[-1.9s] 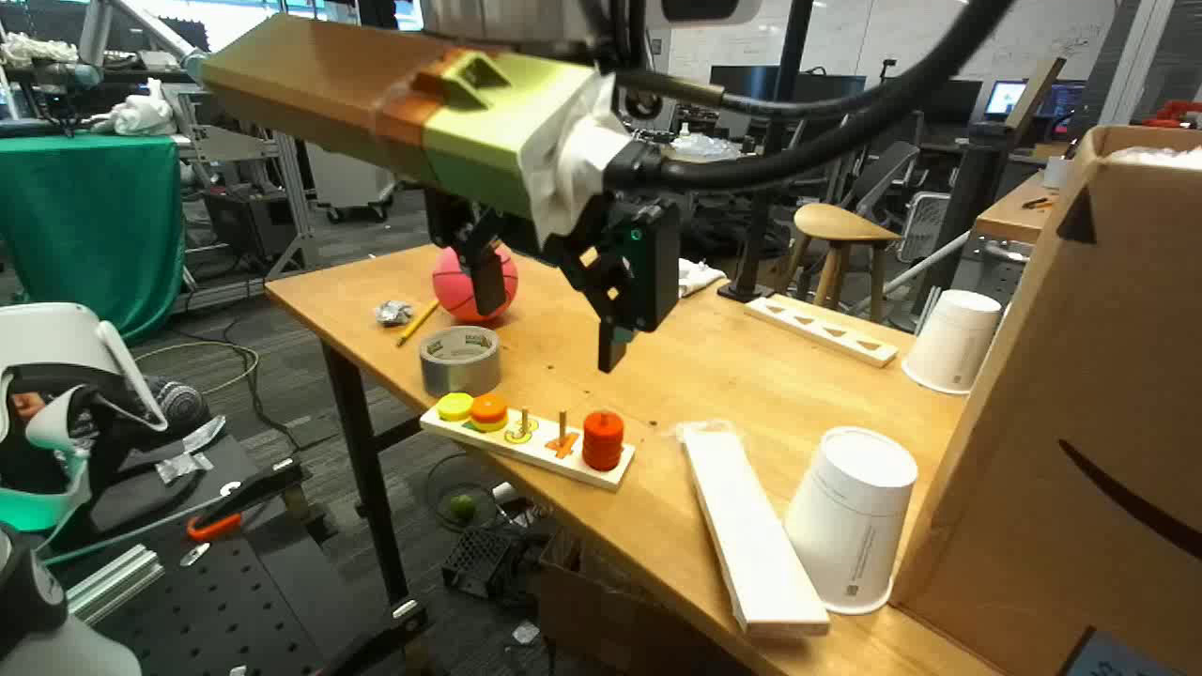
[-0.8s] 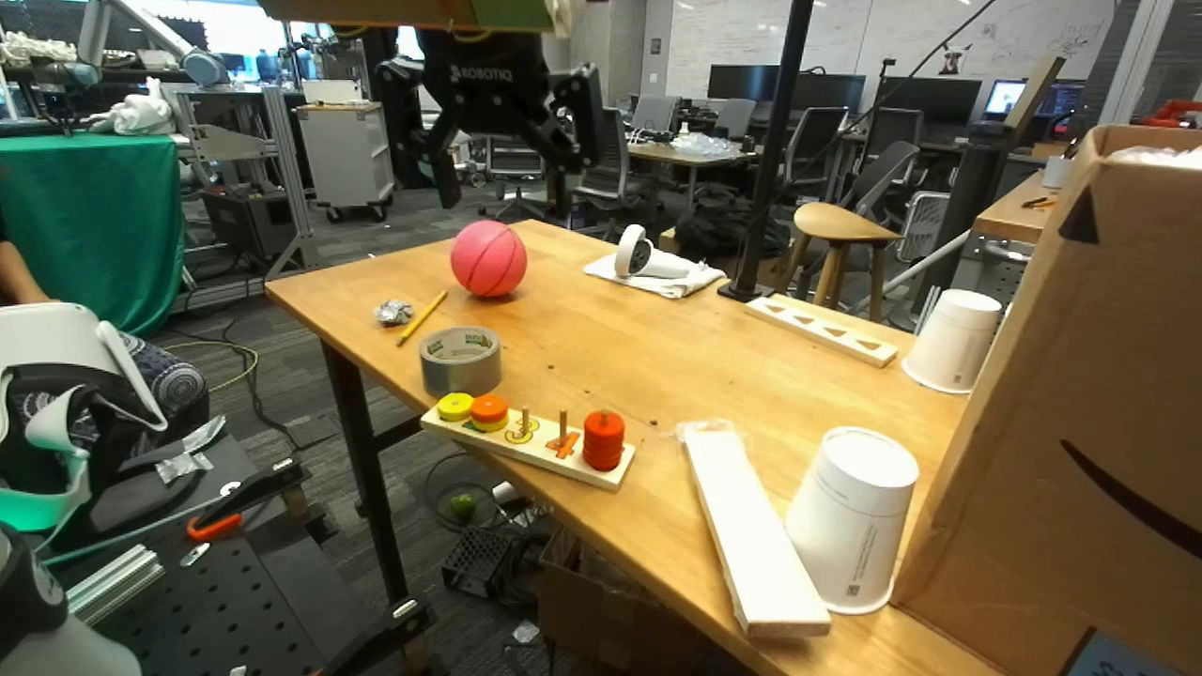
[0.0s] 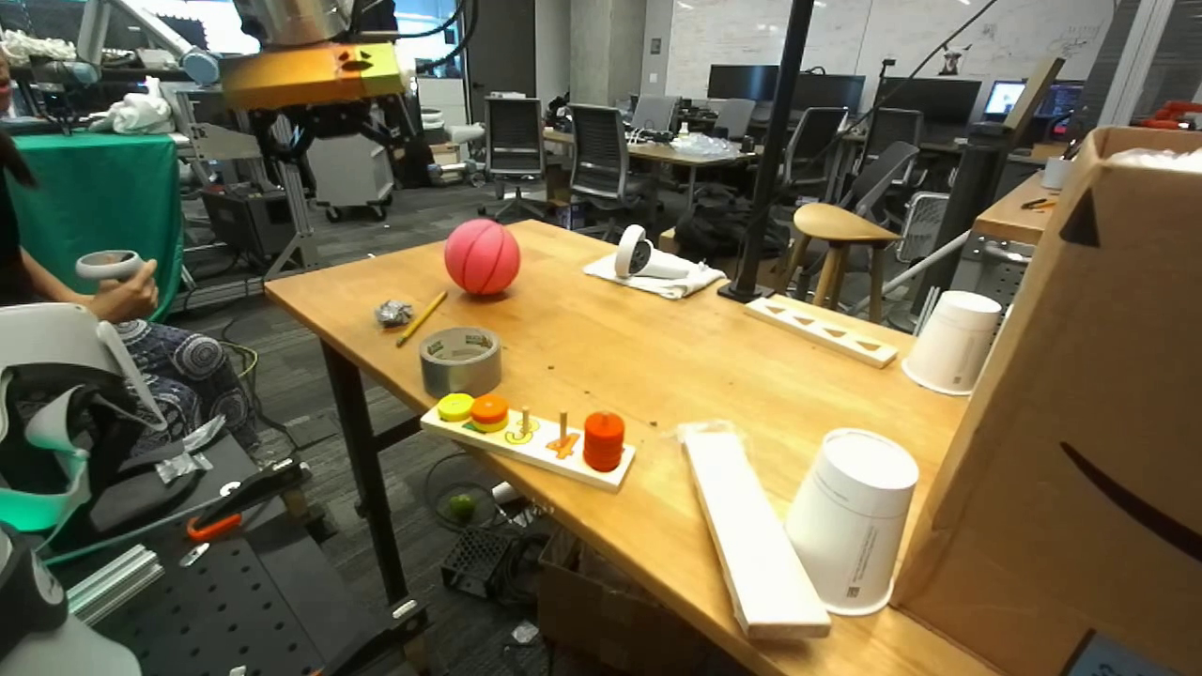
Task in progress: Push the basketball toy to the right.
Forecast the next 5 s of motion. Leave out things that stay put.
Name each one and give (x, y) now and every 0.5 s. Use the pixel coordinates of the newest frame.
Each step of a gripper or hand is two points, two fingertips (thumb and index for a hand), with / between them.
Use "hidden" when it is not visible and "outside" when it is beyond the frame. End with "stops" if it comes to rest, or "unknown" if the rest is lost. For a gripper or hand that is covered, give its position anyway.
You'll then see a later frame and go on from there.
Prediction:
pink toy basketball: (483, 257) (490, 263) (487, 259) (485, 257) (487, 260) (500, 263) (548, 273) (588, 284) (570, 316) (562, 350) (598, 341)
human hand on the right: (152, 263)/(156, 285) (189, 263)/(193, 287) (231, 275)/(235, 298) (269, 296)/(273, 316) (275, 327)/(277, 347) (270, 349)/(269, 372) outside outside (58, 261)/(81, 287) (93, 273)/(109, 298) outside
gripper: (394, 175)/(317, 187) (348, 195)/(280, 215) (375, 189)/(317, 212) (401, 178)/(352, 202) (418, 190)/(375, 210) (446, 223)/(405, 240) (549, 242)/(511, 264) (636, 171)/(608, 212) (596, 193)/(572, 252) (494, 216)/(470, 270) (553, 216)/(527, 266)

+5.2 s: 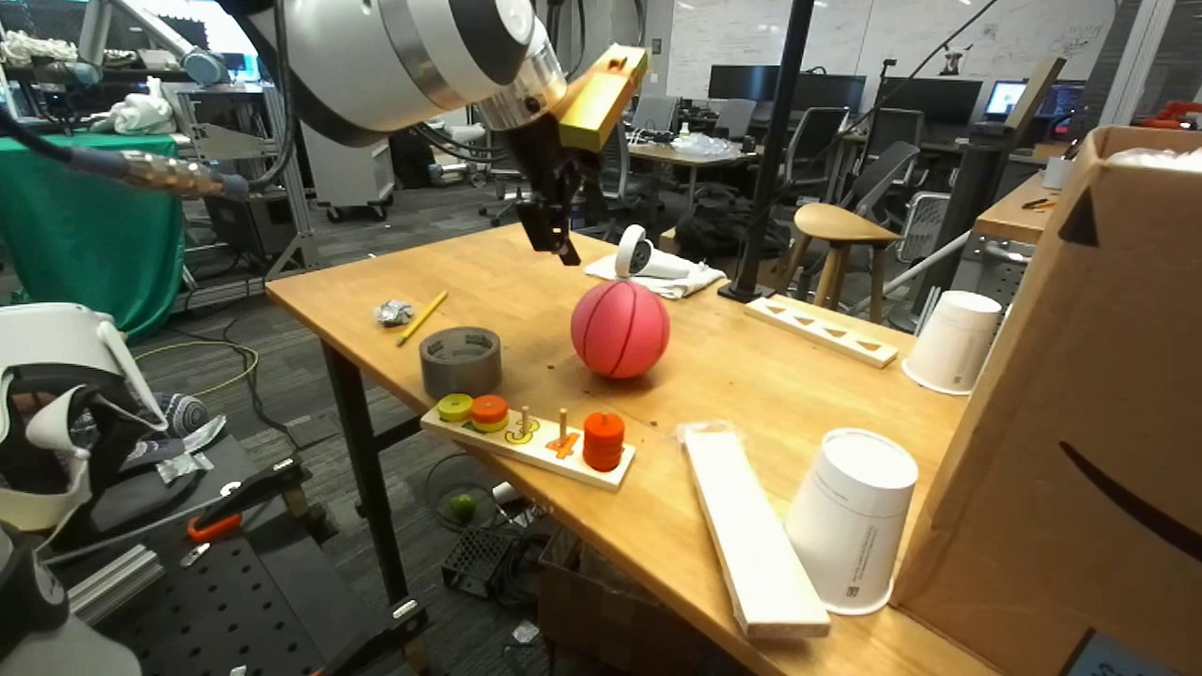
pink toy basketball: (620, 329) (623, 307) (616, 306) (597, 329) (682, 342) (771, 328) (780, 331) (768, 338) (763, 344) (795, 350) (846, 353)
gripper: (598, 213)/(573, 262) (565, 260)/(538, 300) (516, 276)/(496, 310) (557, 286)/(545, 321) (697, 288)/(703, 327) (812, 231)/(817, 284) (767, 209)/(762, 263) (613, 283)/(593, 328) (645, 299)/(615, 337) (764, 308)/(728, 347) (916, 291)/(875, 345)

